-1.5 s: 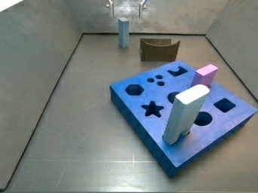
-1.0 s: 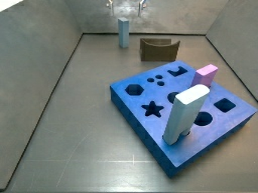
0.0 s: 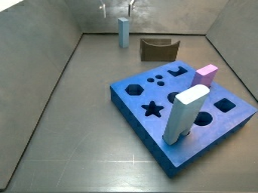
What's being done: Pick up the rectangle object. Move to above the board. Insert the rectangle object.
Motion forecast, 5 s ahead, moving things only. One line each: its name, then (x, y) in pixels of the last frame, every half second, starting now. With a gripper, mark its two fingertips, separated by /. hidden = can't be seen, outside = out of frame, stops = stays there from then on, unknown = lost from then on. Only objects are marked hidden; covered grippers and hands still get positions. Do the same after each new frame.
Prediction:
light blue rectangular block: (123, 33) (123, 33) (123, 33) (123, 33) (122, 34) (120, 34) (121, 31) (128, 18) (133, 7) (135, 3) (132, 5)
gripper: (129, 17)/(108, 18) (128, 19)/(107, 21) (133, 22)/(112, 24) (133, 28)/(112, 29) (127, 34)/(118, 35) (125, 35)/(116, 36) (126, 31)/(117, 32) (134, 17)/(123, 19) (139, 2)/(128, 4) outside outside

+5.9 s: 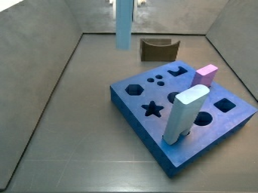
light blue rectangular block: (124, 21) (126, 24) (129, 27) (131, 29) (129, 29) (128, 28) (138, 29) (147, 30) (159, 30) (182, 18) (201, 16)
gripper: (137, 21)/(117, 20) (139, 27)/(117, 25) (144, 28)/(122, 26) (145, 32)/(125, 29) (144, 33)/(126, 29) (143, 34)/(127, 28) (143, 35)/(129, 28) (157, 39)/(143, 32) (173, 38)/(158, 31) (197, 17)/(180, 13) (217, 11)/(198, 8)

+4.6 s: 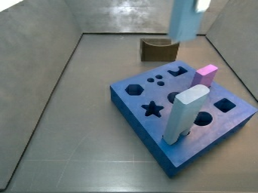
light blue rectangular block: (187, 15) (204, 16) (226, 12) (235, 19) (238, 31) (249, 27) (249, 32) (244, 58) (250, 58) (249, 52) (244, 53)
gripper: (205, 8)/(187, 4) (223, 10)/(203, 7) outside (255, 16)/(230, 14) (254, 35)/(227, 31) outside/(245, 21) outside/(245, 29) outside/(239, 56) outside/(246, 55) outside/(249, 52) outside/(241, 53)

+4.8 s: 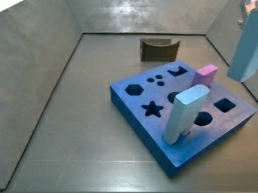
light blue rectangular block: (247, 46) (239, 62) (233, 74) (236, 74) (239, 72) (241, 72) (243, 75) (242, 74) (240, 73) (237, 80) (237, 80)
gripper: outside/(243, 45) (256, 73)/(233, 65) (248, 80)/(227, 72) (249, 81)/(228, 73) (256, 79)/(235, 72) (256, 76)/(235, 69) outside/(237, 74) (256, 82)/(236, 74) (255, 81)/(235, 73) (250, 89)/(231, 80) (251, 89)/(233, 80)

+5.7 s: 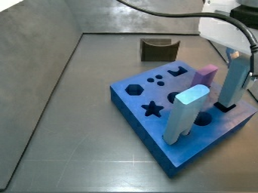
light blue rectangular block: (236, 81) (234, 86) (233, 87) (232, 87) (228, 93) (223, 101) (221, 102) (218, 100) (217, 100) (217, 101) (218, 103)
blue board with shaped holes: (180, 112) (180, 112) (180, 112) (178, 112) (177, 112) (177, 112) (174, 110) (171, 108) stops
pink block: (204, 79) (204, 79) (204, 79) (202, 78) (202, 78) (202, 79) (200, 79) (197, 78) (197, 78) (197, 79) (198, 80)
pale blue two-pronged peg: (185, 114) (185, 114) (185, 114) (183, 113) (182, 112) (179, 112) (172, 110) (162, 105) stops
gripper: (249, 88)/(231, 79) (247, 92)/(229, 83) (246, 94)/(229, 85) (243, 94)/(226, 84) (238, 102)/(223, 91) (234, 112)/(220, 101) (230, 113)/(217, 102) (225, 113)/(213, 101) (226, 113)/(213, 101) (227, 115)/(214, 103) (228, 116)/(215, 103)

